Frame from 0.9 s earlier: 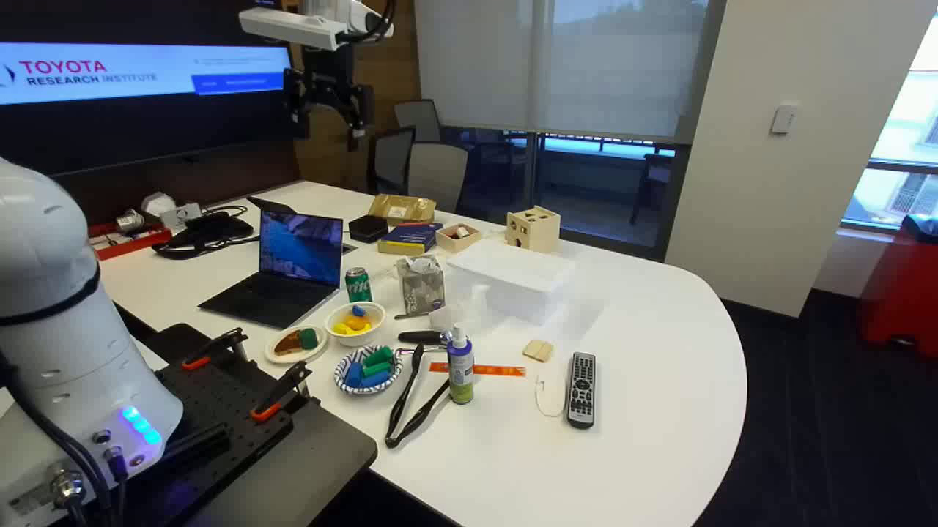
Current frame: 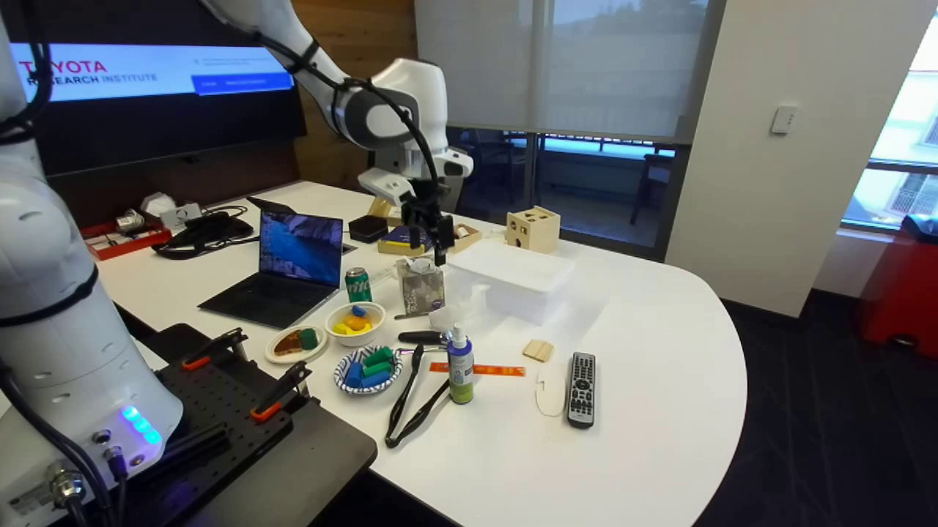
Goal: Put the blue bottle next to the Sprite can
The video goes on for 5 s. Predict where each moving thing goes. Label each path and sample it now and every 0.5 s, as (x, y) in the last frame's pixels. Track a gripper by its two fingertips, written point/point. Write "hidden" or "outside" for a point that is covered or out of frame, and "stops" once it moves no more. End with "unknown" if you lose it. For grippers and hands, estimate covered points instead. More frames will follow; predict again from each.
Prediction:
blue spray bottle with green label: (460, 367) (460, 367) (460, 367) (460, 367) (460, 367) (460, 367) (458, 351) (455, 330) (451, 309) (420, 289) (388, 269)
gripper: (441, 263)/(417, 248) (462, 305)/(449, 286) (461, 324)/(455, 302) (462, 344)/(458, 320) (463, 354)/(461, 329) (463, 357)/(462, 340) (464, 356)/(463, 341) (464, 339)/(461, 325) (455, 296)/(449, 285) (423, 262)/(413, 255) (385, 246)/(371, 240)

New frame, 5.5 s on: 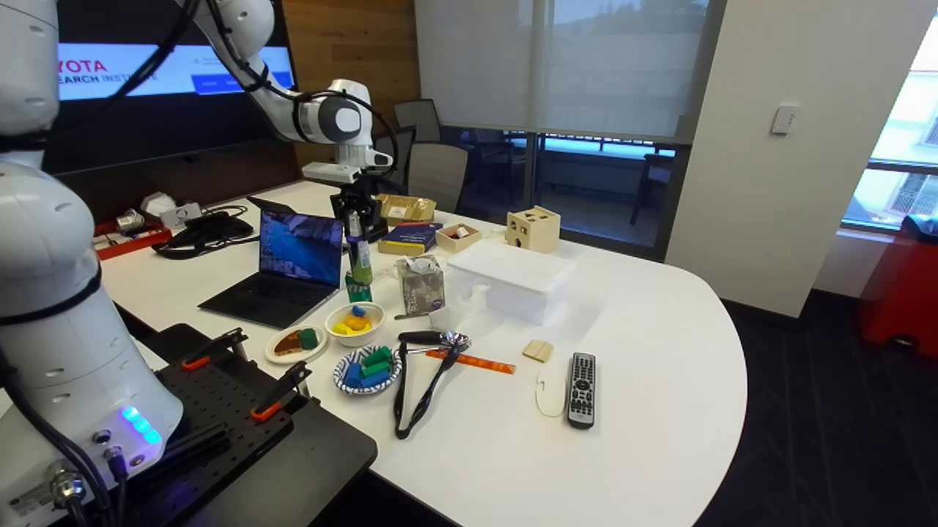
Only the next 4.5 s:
blue spray bottle with green label: (359, 250) (361, 256) (372, 262) (381, 273) (389, 281) stops
gripper: (367, 239)/(351, 236) (368, 243)/(351, 242) (379, 249)/(363, 249) (389, 260)/(373, 259) (396, 269)/(381, 268) (405, 266)/(379, 265) (395, 258)/(366, 255) (419, 228)/(389, 225) (423, 221)/(394, 214) (416, 228)/(387, 220)

